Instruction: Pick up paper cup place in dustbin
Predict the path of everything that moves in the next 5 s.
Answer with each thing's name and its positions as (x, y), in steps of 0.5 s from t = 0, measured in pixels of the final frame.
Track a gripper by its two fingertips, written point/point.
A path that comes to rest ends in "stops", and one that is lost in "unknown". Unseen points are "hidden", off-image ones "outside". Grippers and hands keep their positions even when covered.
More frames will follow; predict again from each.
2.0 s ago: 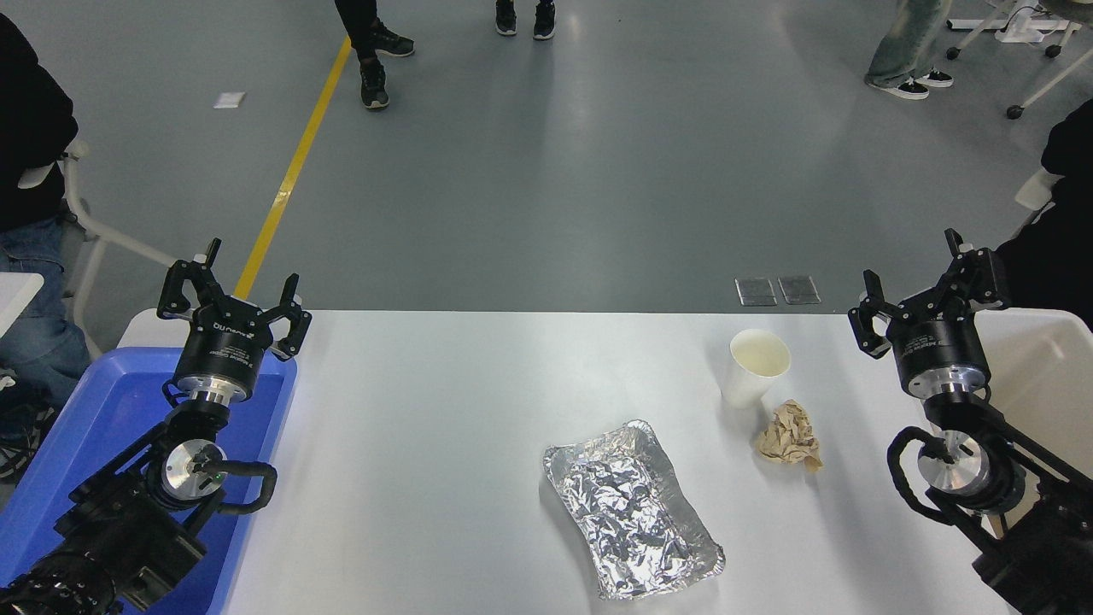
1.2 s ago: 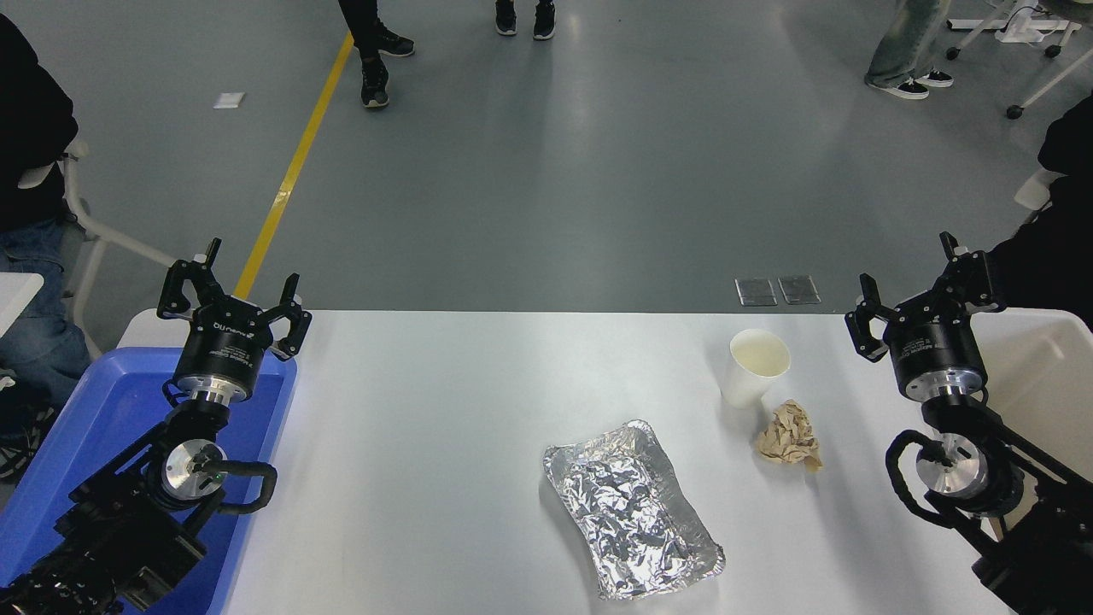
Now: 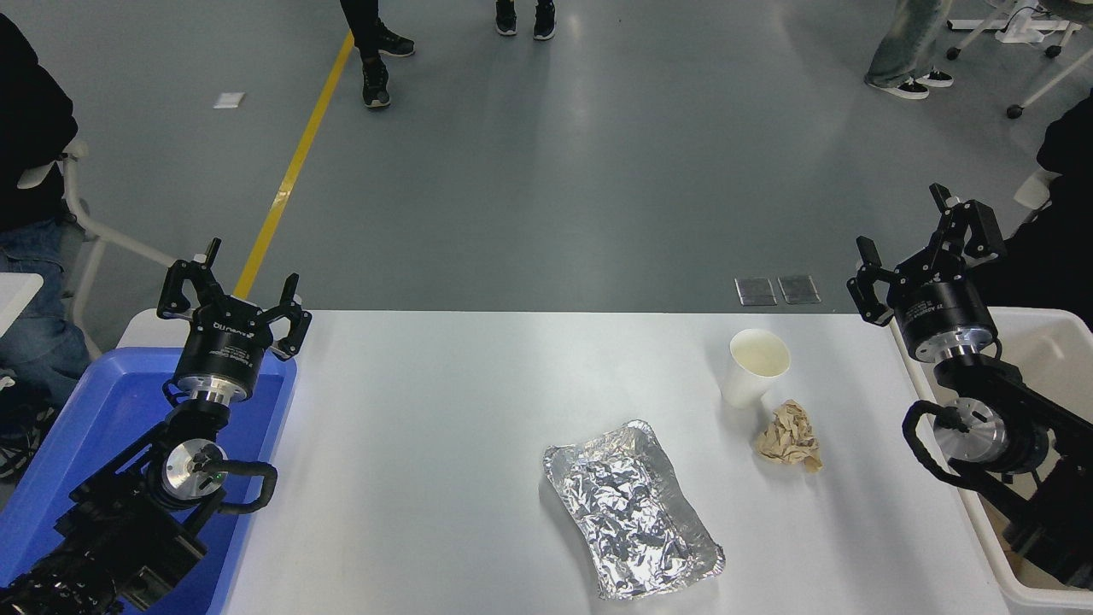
robot's right gripper: (928, 189)/(861, 237) (936, 169)/(874, 224) (889, 149)/(863, 215) (860, 151)/(901, 198) (802, 144)/(868, 177) (756, 180)/(834, 204) (776, 270)/(865, 277) (785, 291)/(874, 295) (770, 326)/(848, 332) (762, 343)/(830, 343) (766, 357)/(823, 353)

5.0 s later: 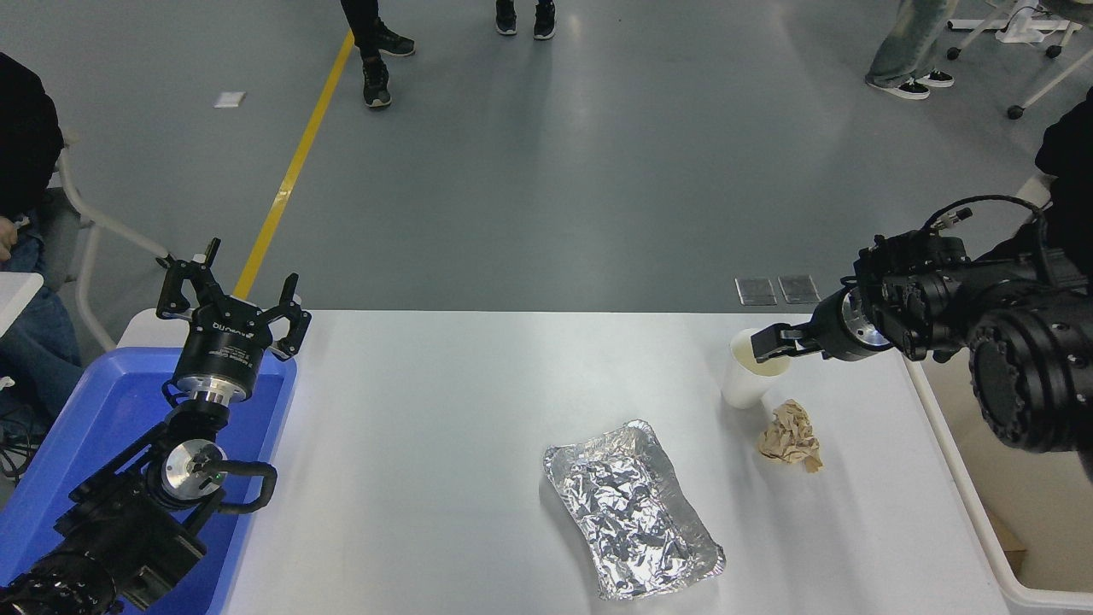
white paper cup: (755, 367) (755, 367) (755, 367) (752, 374) (765, 335) (831, 208) (863, 149) (896, 161) (1011, 237) (1079, 341) (1078, 410)
robot's right gripper: (766, 357)/(823, 353) (780, 355)/(826, 351) (773, 363)/(799, 363) (777, 371)/(777, 371) (793, 335)/(793, 335) (866, 212)/(866, 212) (904, 150)/(904, 150) (950, 164)/(950, 164) (1072, 242)/(1072, 242) outside outside

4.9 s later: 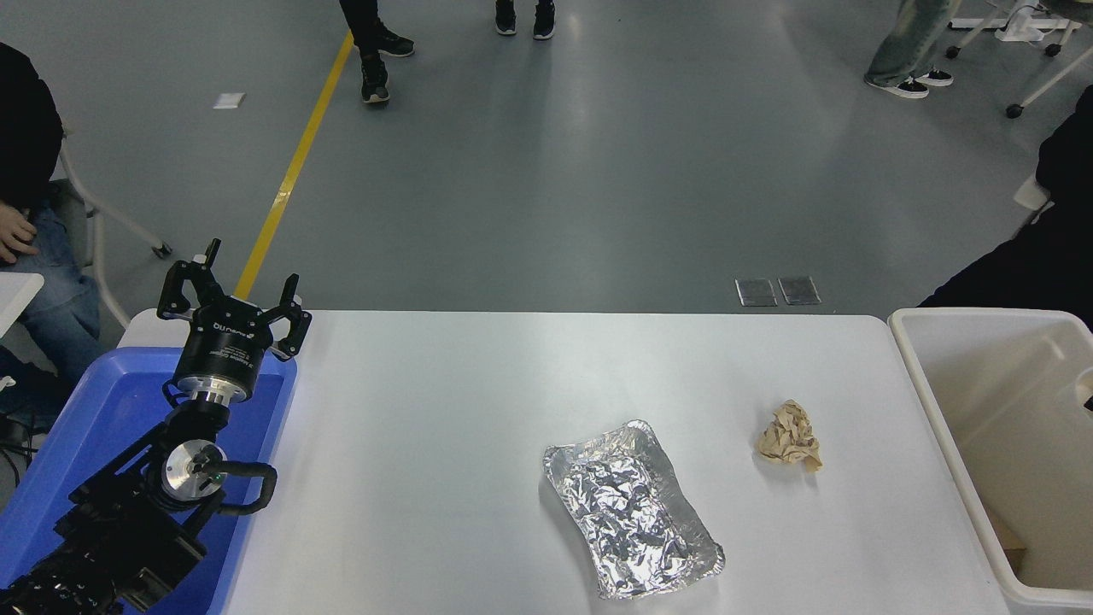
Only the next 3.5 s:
white paper cup: (1083, 403) (1057, 437) hidden hidden hidden hidden hidden hidden
robot's right gripper: outside (1088, 455)/(1088, 455) (1037, 435)/outside (1057, 372)/outside (949, 242)/(1021, 273) (839, 263)/(916, 281) (777, 343)/(865, 345) unknown

